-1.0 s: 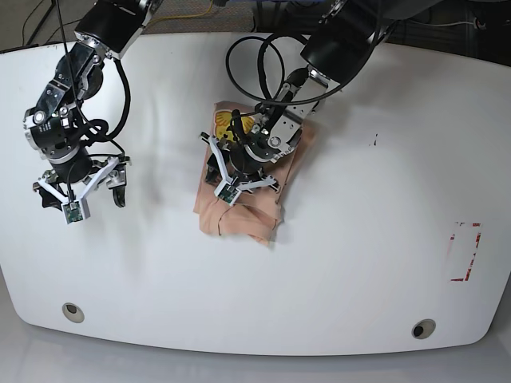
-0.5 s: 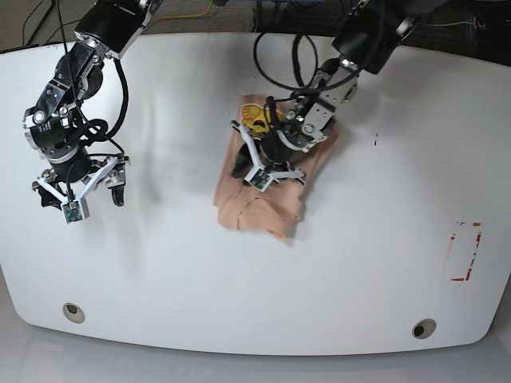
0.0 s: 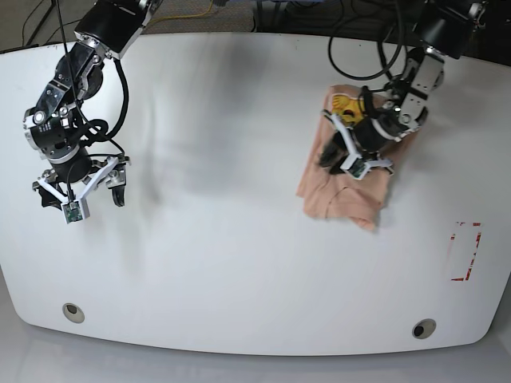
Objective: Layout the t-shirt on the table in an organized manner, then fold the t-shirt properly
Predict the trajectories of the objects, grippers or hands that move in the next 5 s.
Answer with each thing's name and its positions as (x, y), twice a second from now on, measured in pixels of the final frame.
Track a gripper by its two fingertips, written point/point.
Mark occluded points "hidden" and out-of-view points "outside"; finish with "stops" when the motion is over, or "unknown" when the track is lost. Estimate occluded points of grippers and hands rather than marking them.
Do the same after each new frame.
peach t-shirt with yellow print: (355, 156) (427, 143) (459, 138) (485, 133) (502, 127) (508, 127) (507, 131) stops
robot's left gripper: (327, 153)/(320, 146) (403, 143)/(396, 137) (439, 137)/(432, 131) (455, 133)/(448, 127) (481, 126)/(474, 120) (479, 157)/(472, 152) (439, 237)/(431, 231) (385, 236)/(375, 232) (355, 152)/(343, 147) (344, 57)/(333, 53) outside
robot's right gripper: (100, 204)/(62, 208) (101, 204)/(63, 208) (101, 204)/(63, 208) (103, 196)/(65, 201) (102, 193)/(64, 199) (102, 194)/(64, 199) (104, 211)/(64, 218) (127, 205)/(97, 212) (146, 139)/(108, 150) (163, 65)/(127, 74) (166, 19)/(131, 28)

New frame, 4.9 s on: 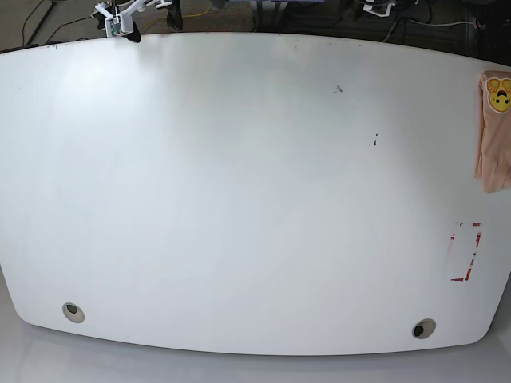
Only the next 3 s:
robot's left gripper: (341, 7)/(330, 3) outside outside outside outside outside outside
robot's right gripper: (166, 30)/(130, 40) outside outside outside outside outside (211, 1)/(183, 2)

